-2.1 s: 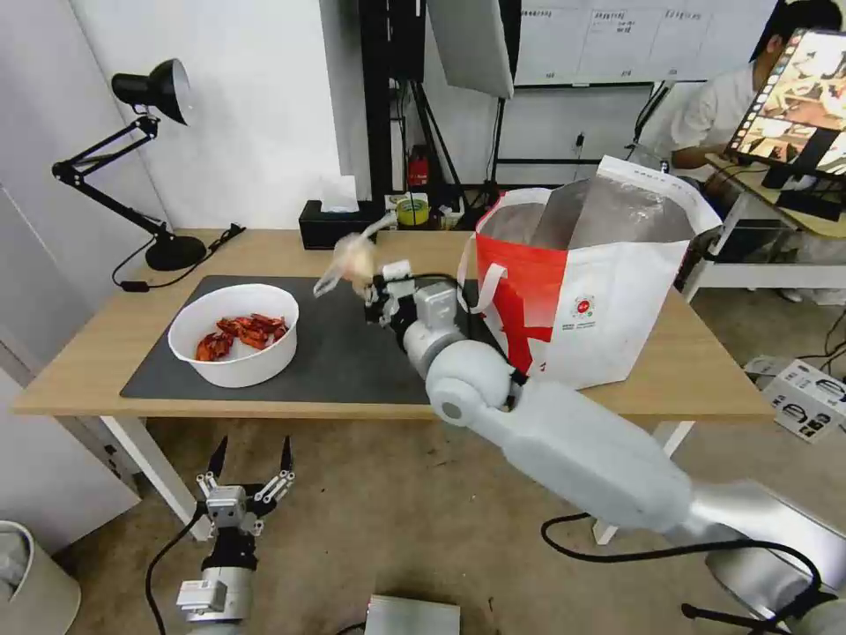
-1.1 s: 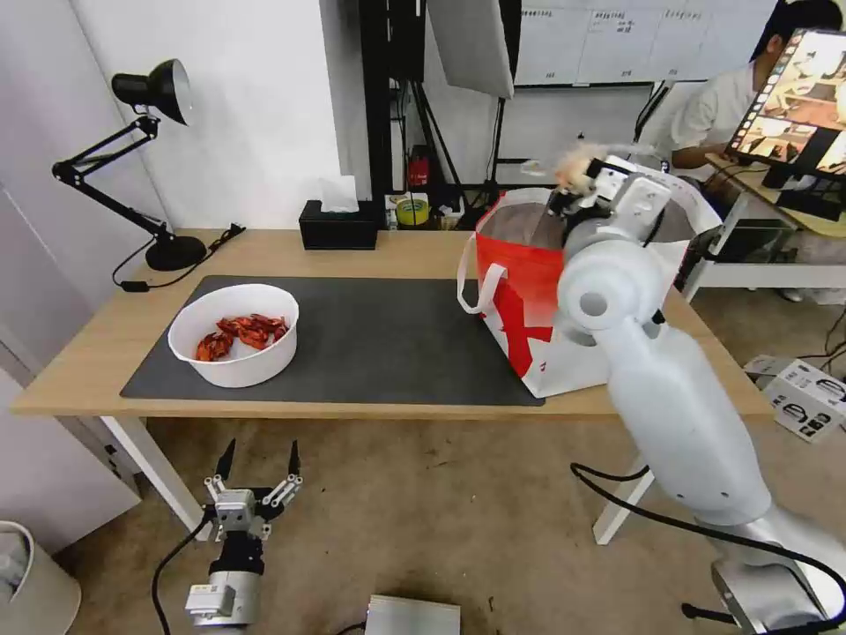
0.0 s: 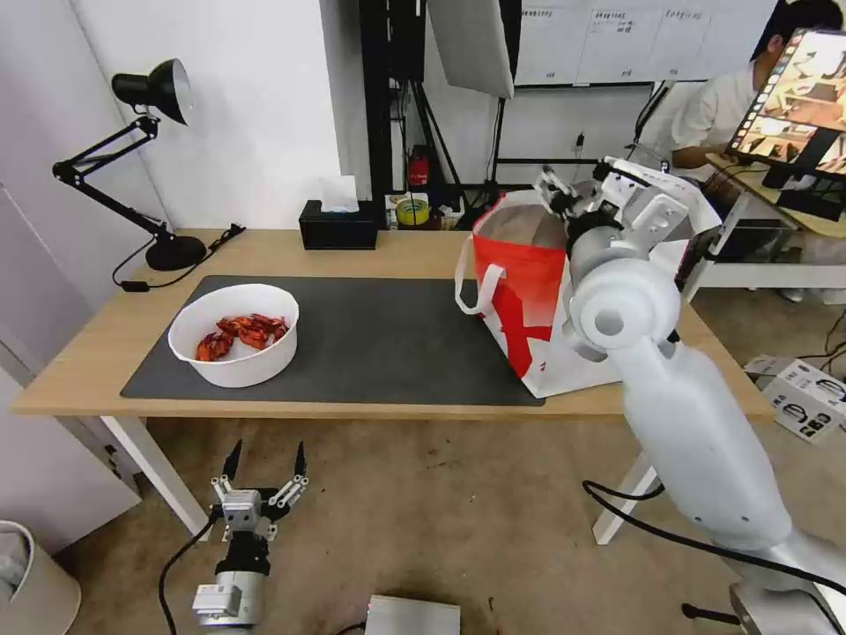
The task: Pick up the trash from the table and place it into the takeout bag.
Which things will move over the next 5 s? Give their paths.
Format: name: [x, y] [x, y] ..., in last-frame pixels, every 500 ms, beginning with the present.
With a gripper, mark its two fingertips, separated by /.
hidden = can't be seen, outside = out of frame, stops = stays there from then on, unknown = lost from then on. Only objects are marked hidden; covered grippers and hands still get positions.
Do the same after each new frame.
robot's left gripper: [239, 445]/[302, 444] [237, 443]/[301, 443] [237, 442]/[302, 441] [236, 442]/[301, 441] [236, 442]/[301, 441] [235, 444]/[300, 443] [221, 431]/[288, 430] [154, 362]/[221, 348] [152, 342]/[207, 322] [132, 347]/[188, 327] [153, 354]/[206, 335]
robot's right gripper: [591, 190]/[542, 164] [524, 159]/[462, 167] [575, 231]/[504, 257] [612, 342]/[540, 357] [613, 421]/[545, 427] [601, 441]/[536, 445] [599, 439]/[535, 442] [587, 433]/[523, 439] [586, 426]/[522, 432] [578, 418]/[515, 425] [579, 418]/[516, 425]

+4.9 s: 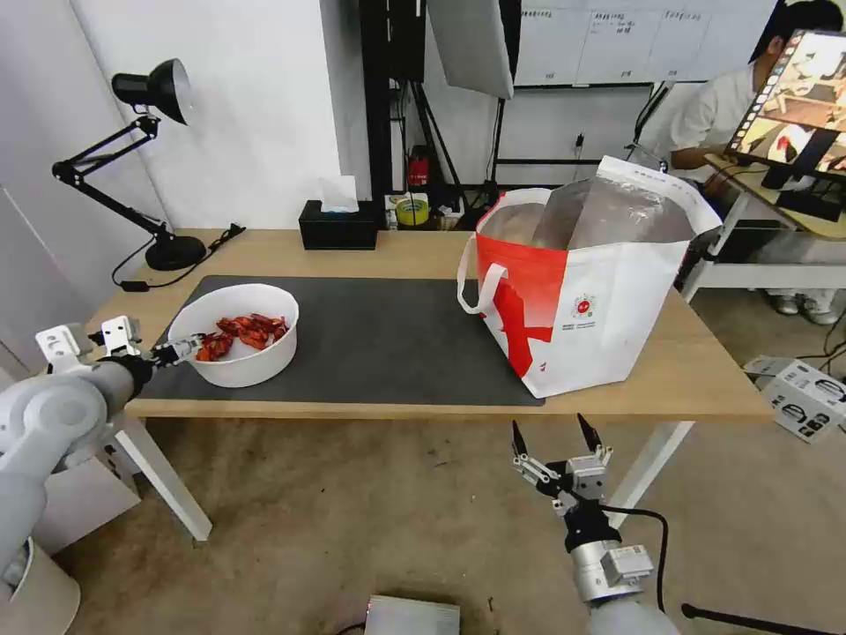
white bowl of crayfish shells: [234, 335] [234, 336] [237, 344] [270, 292] [304, 240] [360, 203] [450, 188] [540, 172] [582, 193] [612, 222] [599, 228]
robot's left gripper: [151, 353]/[204, 334] [168, 353]/[203, 341] [186, 348]/[192, 346] [191, 334]/[191, 334] [216, 251]/[216, 251] [313, 162]/[313, 162] [437, 132]/[438, 132] [483, 147]/[483, 147] [524, 168]/[524, 168] [541, 201]/[542, 201] [519, 216]/[522, 216]
robot's right gripper: [578, 418]/[516, 425] [580, 418]/[517, 424] [580, 418]/[517, 425] [580, 418]/[517, 425] [580, 418]/[517, 425] [579, 419]/[516, 425] [587, 419]/[523, 423] [591, 416]/[526, 419] [597, 413]/[532, 415] stops

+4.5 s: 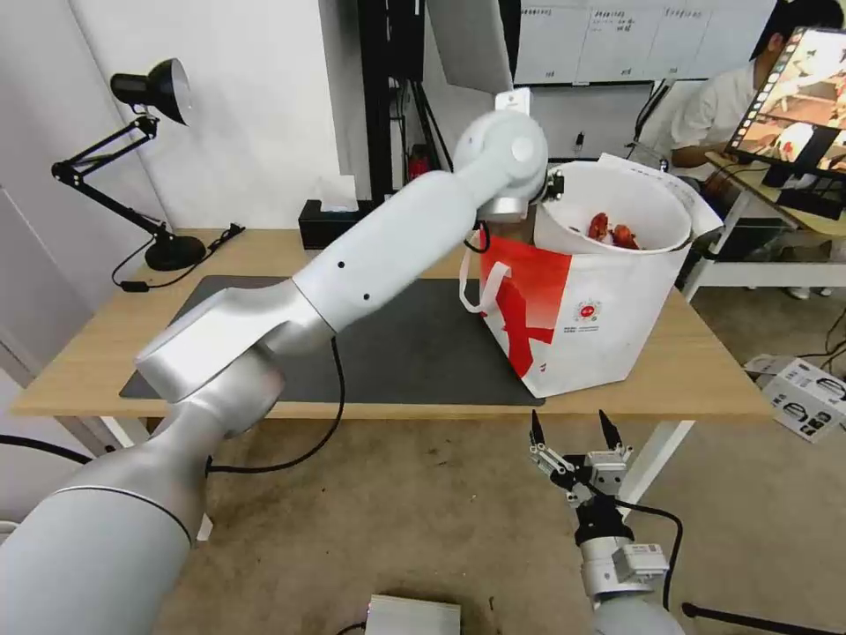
white bowl of crayfish shells: [612, 222] [599, 228] [587, 233] [575, 248] [564, 268] [555, 284] stops
robot's left gripper: [541, 201]/[542, 201] [519, 216]/[522, 216] [492, 212]/[528, 209] [476, 231]/[533, 231] [478, 196]/[539, 192] [392, 84]/[460, 84] [247, 162]/[316, 185] [240, 248]/[306, 270] [206, 339]/[273, 353] [203, 395]/[268, 401] [204, 421]/[268, 426]
robot's right gripper: [600, 414]/[535, 414] [598, 416]/[534, 416] [596, 416]/[532, 417] [597, 417]/[532, 417] [595, 419]/[530, 419] [595, 417]/[530, 417] [589, 414]/[524, 416] [609, 423]/[542, 422] [614, 424]/[547, 423] [619, 425]/[551, 425] [618, 432]/[550, 432]

